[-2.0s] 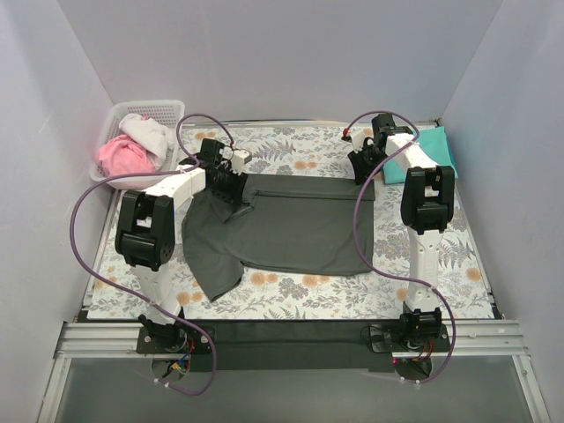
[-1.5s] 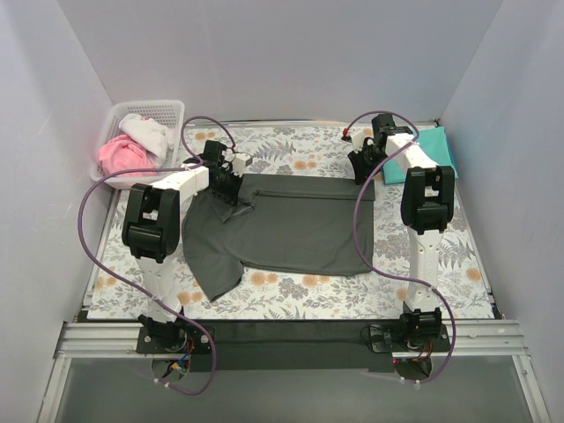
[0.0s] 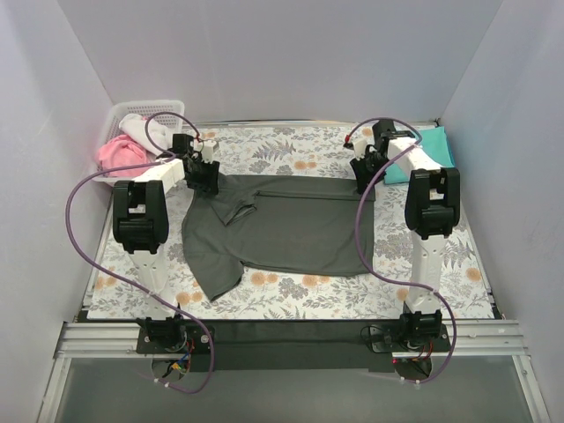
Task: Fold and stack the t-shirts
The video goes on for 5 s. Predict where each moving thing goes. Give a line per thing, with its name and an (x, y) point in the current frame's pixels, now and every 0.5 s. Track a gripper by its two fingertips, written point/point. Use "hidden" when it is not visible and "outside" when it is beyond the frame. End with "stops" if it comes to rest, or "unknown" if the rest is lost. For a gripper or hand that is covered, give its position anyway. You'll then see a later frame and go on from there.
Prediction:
dark grey t-shirt: (275, 229) (279, 218) stops
robot's left gripper: (208, 189)/(218, 192) (209, 182)/(220, 184) (205, 178)/(218, 186) (199, 239)/(209, 248) (203, 248)/(210, 258) (205, 254)/(208, 257) (205, 253)/(207, 256) (205, 258)/(206, 260) (202, 238)/(204, 240) (206, 257)/(211, 264) (208, 260)/(209, 262)
robot's right gripper: (360, 193)/(363, 190) (356, 174)/(362, 170) (364, 191)/(373, 179) (372, 256)/(377, 244) (372, 256)/(375, 248) (374, 252)/(377, 244) (371, 251)/(375, 238) (376, 254)/(376, 252) (378, 239)/(379, 238) (378, 242)/(378, 241) (378, 244)/(379, 243)

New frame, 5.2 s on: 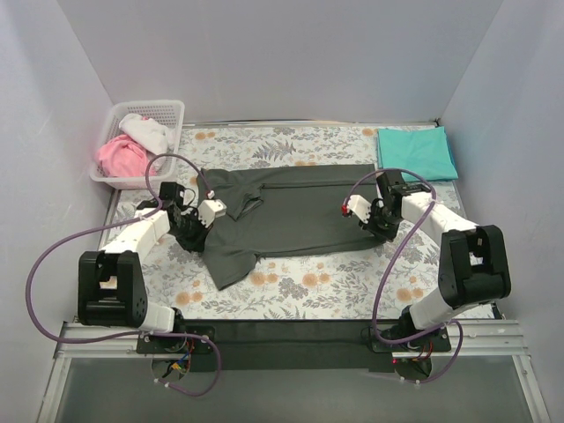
dark grey t-shirt: (282, 216) (283, 208) (285, 203) stops
robot's left gripper: (203, 249)/(204, 251) (204, 232)/(205, 233) (207, 211)/(208, 213) (209, 206)/(210, 208) (211, 205)/(213, 207) (216, 205)/(226, 215) (229, 239)/(238, 250) (231, 236)/(232, 238) (231, 189)/(233, 191) (224, 166)/(235, 174) (234, 189)/(241, 192)
robot's right gripper: (380, 240)/(380, 239) (379, 224)/(379, 223) (375, 205)/(376, 204) (374, 206)/(375, 205) (375, 207)/(376, 204) (373, 208)/(380, 194) (369, 204)/(377, 192) (371, 204)/(377, 194) (371, 204)/(376, 195) (369, 207)/(374, 198) (359, 215)/(362, 211)

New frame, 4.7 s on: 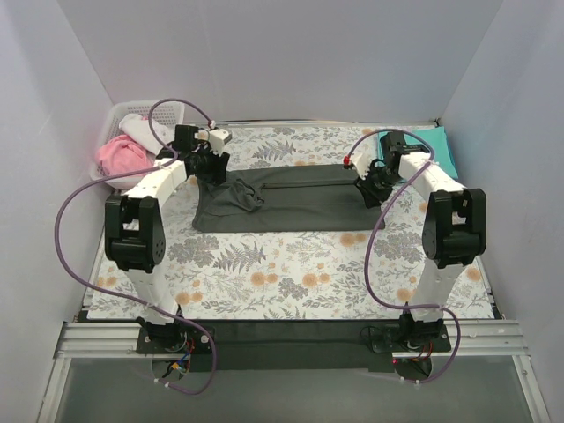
dark grey t-shirt: (288, 200) (285, 203) (281, 209) (279, 218) (279, 222) (280, 222) (280, 221) (280, 221) (279, 214) (278, 206) (277, 199)
robot's left gripper: (217, 174)/(227, 180) (247, 198)/(254, 201) (252, 169)/(262, 173) (228, 171)/(239, 174) (220, 193)/(228, 193) (249, 152)/(259, 154) (239, 163)/(249, 167) (252, 188)/(259, 189) (257, 166)/(266, 168) (246, 191)/(255, 203) (252, 270)/(253, 285)
robot's right gripper: (367, 207)/(370, 202) (359, 215)/(361, 212) (323, 263)/(324, 259) (333, 225)/(336, 220) (338, 235)/(339, 232) (314, 265)/(316, 260) (315, 242)/(318, 235) (305, 233)/(308, 229) (300, 210)/(304, 205) (322, 234)/(324, 219) (326, 274)/(323, 261)

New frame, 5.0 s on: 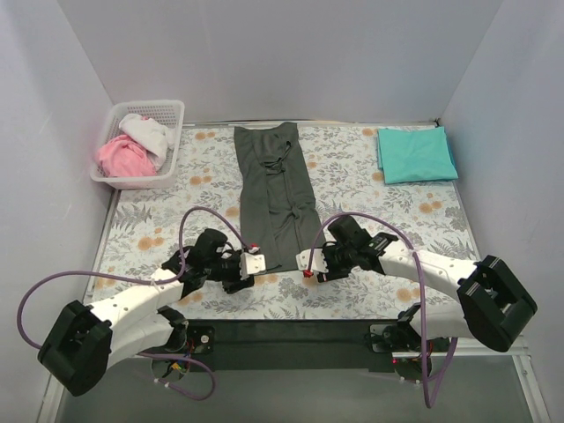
dark grey t-shirt: (277, 199) (277, 201) (275, 208) (273, 201) (272, 193) (272, 186) (271, 184) (271, 183) (271, 183) (271, 183) (273, 188)
robot's left gripper: (252, 270)/(254, 285) (256, 266)/(257, 276) (252, 283)/(252, 286) (247, 263)/(247, 266) (243, 223)/(244, 226) (243, 194)/(244, 197) (240, 187)/(243, 192) (232, 173)/(241, 184) (259, 230)/(262, 245) (265, 230)/(267, 241) (266, 228)/(266, 239)
robot's right gripper: (326, 273)/(322, 260) (324, 270)/(322, 264) (321, 281)/(320, 279) (316, 259)/(316, 258) (311, 218)/(311, 216) (302, 191)/(302, 189) (302, 188)/(302, 183) (303, 176)/(305, 164) (282, 182)/(284, 177) (281, 202)/(283, 198) (281, 204)/(282, 201)

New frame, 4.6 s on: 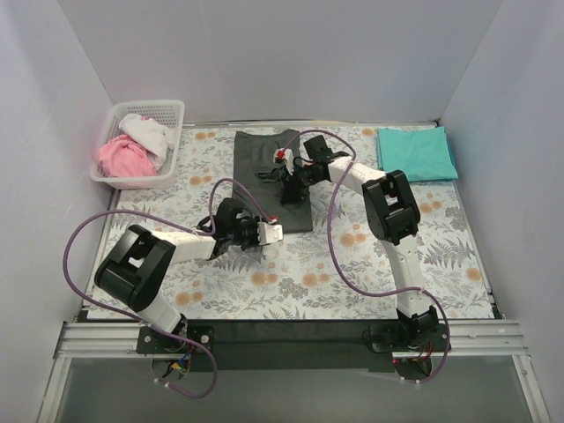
dark grey t-shirt: (271, 183) (274, 189) (277, 194) (275, 220) (274, 226) (274, 233) (274, 240) (273, 232) (273, 232) (273, 230) (273, 226)
robot's left gripper: (266, 231)/(266, 239) (266, 227)/(266, 238) (267, 237)/(267, 240) (265, 268)/(265, 271) (265, 273)/(265, 275) (266, 276)/(266, 278) (272, 258)/(272, 260) (271, 224)/(272, 226) (271, 225)/(271, 228) (270, 224)/(271, 226) (271, 208)/(272, 211)
robot's right gripper: (281, 203)/(282, 200) (281, 204)/(282, 201) (284, 216)/(285, 212) (286, 194)/(288, 187) (279, 191)/(284, 184) (278, 209)/(281, 201) (280, 223)/(281, 216) (279, 227)/(280, 220) (273, 177)/(276, 169) (274, 198)/(276, 193) (272, 205)/(273, 201)

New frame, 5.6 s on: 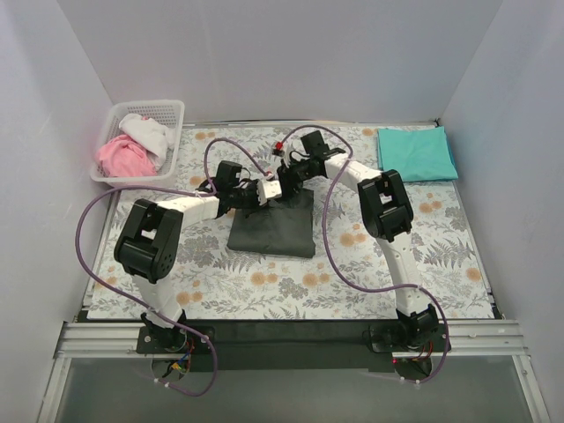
dark grey t-shirt: (273, 223) (273, 223) (274, 248) (274, 249) (275, 243) (274, 234) stops
robot's left gripper: (269, 205)/(269, 208) (268, 210)/(268, 213) (268, 241)/(268, 244) (274, 222)/(274, 226) (276, 210)/(276, 213) (277, 192)/(277, 195) (278, 201)/(279, 204) (273, 191)/(278, 206) (248, 157)/(258, 169) (253, 182)/(260, 189) (252, 190)/(260, 195)
robot's right gripper: (275, 198)/(277, 192) (283, 188)/(284, 186) (287, 217)/(288, 216) (283, 207)/(283, 206) (280, 217)/(280, 217) (280, 220)/(280, 220) (293, 200)/(295, 197) (305, 203)/(308, 200) (306, 214)/(309, 212) (309, 210)/(313, 207) (311, 219)/(316, 216)

